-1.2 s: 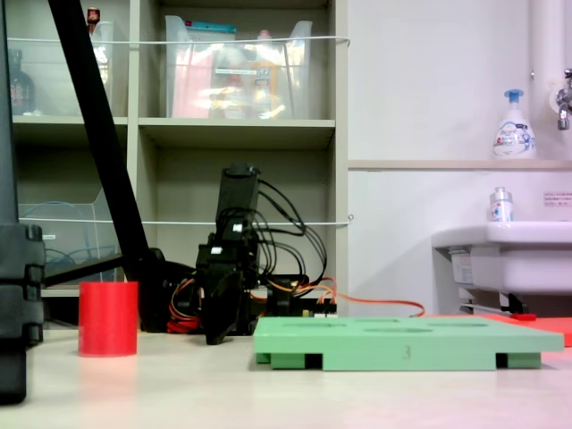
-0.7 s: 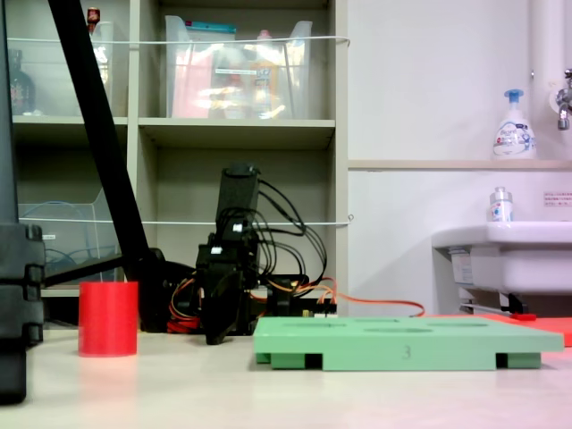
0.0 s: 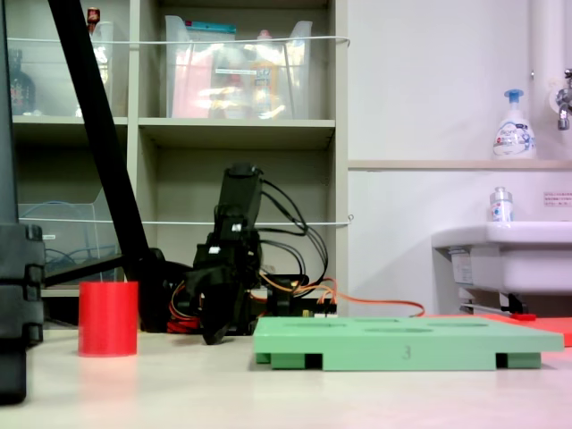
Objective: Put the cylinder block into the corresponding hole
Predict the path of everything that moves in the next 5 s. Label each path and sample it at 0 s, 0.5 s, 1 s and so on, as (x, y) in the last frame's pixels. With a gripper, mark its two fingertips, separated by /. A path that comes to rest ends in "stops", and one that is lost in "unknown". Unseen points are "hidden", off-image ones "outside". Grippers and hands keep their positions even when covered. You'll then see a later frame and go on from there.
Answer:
red cylinder block: (108, 319) (108, 319) (108, 319) (108, 319) (108, 319) (108, 319) (101, 321) (86, 323) (80, 324) stops
gripper: (224, 382)/(223, 357) (212, 339)/(222, 339) (204, 341)/(212, 333) (175, 344)/(192, 305) (161, 333)/(191, 285) (142, 364)/(183, 299) (115, 387)/(159, 318) (130, 378)/(153, 343) (105, 376)/(150, 312) (75, 383)/(127, 310) (68, 391)/(119, 322)

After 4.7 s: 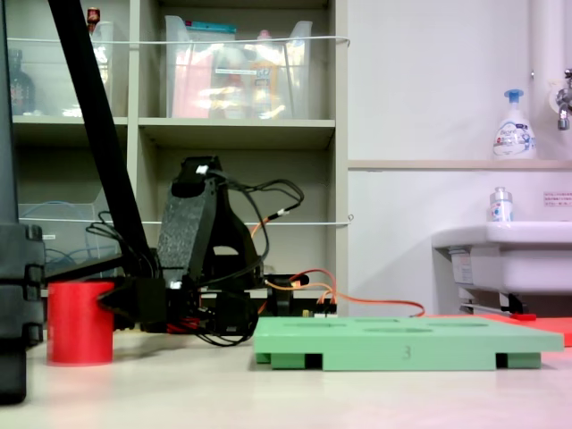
red cylinder block: (80, 324) (81, 320) (96, 291) (230, 233) (374, 219) (435, 256) (450, 269) (457, 290) (458, 313) (457, 319) (457, 319)
gripper: (68, 391)/(120, 318) (74, 385)/(115, 329) (90, 351)/(130, 297) (186, 245)/(231, 193) (365, 278)/(401, 231) (419, 308)/(452, 261) (431, 321)/(465, 274) (436, 344)/(472, 296) (438, 365)/(477, 317) (372, 341)/(424, 270) (290, 278)/(307, 229)

